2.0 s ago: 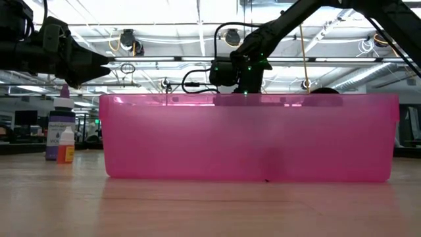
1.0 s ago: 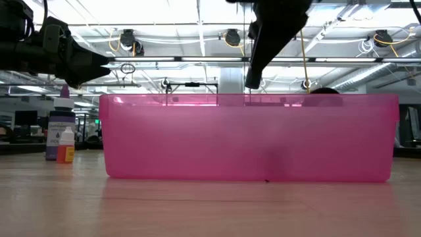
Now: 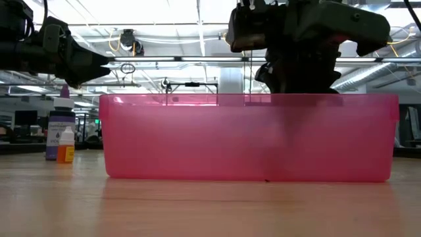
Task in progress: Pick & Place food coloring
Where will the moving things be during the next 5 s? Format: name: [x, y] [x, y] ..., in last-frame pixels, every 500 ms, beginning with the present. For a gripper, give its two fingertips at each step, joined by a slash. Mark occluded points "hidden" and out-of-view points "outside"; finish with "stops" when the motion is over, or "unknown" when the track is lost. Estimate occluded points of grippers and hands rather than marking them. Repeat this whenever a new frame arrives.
robot's right gripper: [280, 129]/[277, 129] [287, 141]/[281, 139] [283, 108]/[276, 112] [228, 73]/[231, 75] [237, 118]/[238, 115] [238, 132]/[238, 129] [239, 133]/[240, 129] [238, 133]/[238, 129] [235, 141]/[235, 138] stops

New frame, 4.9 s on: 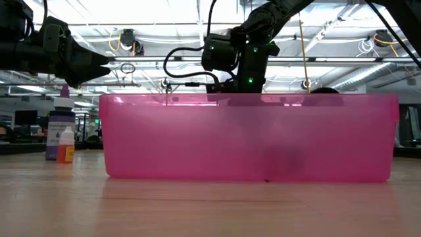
robot's right gripper: [238, 141]/[237, 139] [239, 137]/[238, 136] [259, 84]/[258, 84] [284, 105]/[281, 105] [275, 138]/[273, 137] [274, 142]/[269, 139] [282, 119]/[277, 118] [287, 76]/[291, 72] [288, 102]/[296, 99] [291, 120]/[299, 117] [289, 125]/[296, 122]

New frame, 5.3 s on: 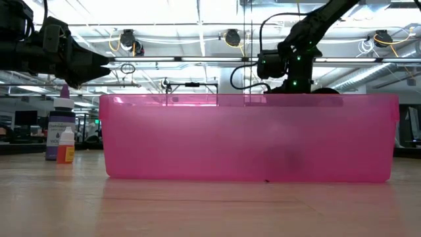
green food coloring bottle: hidden hidden [274, 91] [290, 68] [296, 100] hidden [295, 124] stops
robot's right gripper: [288, 129]/[295, 127] [289, 128]/[292, 127] [268, 81]/[270, 82] [289, 68]/[289, 72] [294, 117]/[293, 116] [291, 121]/[289, 120] [281, 100]/[282, 102] [225, 60]/[231, 65] [224, 95]/[231, 97] [218, 110]/[224, 111] [216, 123]/[223, 124]

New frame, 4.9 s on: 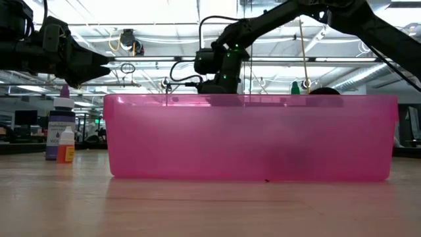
blue food coloring bottle: hidden hidden hidden hidden hidden hidden hidden [231, 58] [296, 37] [343, 90] [340, 116]
robot's right gripper: [218, 123]/[224, 123] [216, 124]/[222, 124] [216, 127]/[222, 127] [218, 132]/[223, 132] [215, 127]/[221, 127] [217, 128]/[222, 128] [217, 127]/[220, 127] [213, 25]/[216, 28] [310, 31]/[311, 37] [324, 91]/[325, 93] [321, 109]/[324, 110]

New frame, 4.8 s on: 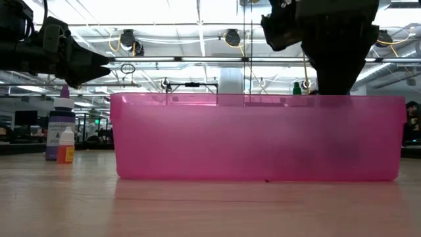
robot's right gripper: [326, 110]/[328, 110] [317, 106]/[321, 111] [299, 21]/[304, 38] outside outside [315, 6]/[308, 13] outside [336, 26]/[327, 34] [335, 47]/[326, 53] stops

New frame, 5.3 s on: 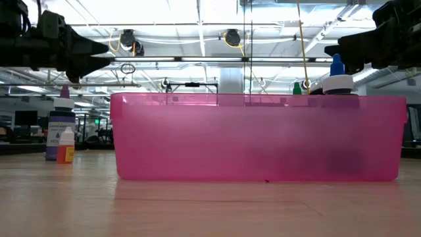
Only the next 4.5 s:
robot's left gripper: [113, 61]/[112, 49] [111, 82]/[115, 69] [152, 79]/[160, 72] [201, 100]/[202, 100] [206, 131]/[205, 133] [204, 141]/[203, 144] [204, 146]/[204, 149] [204, 146]/[204, 149] [204, 147]/[204, 148] [202, 106]/[202, 106]

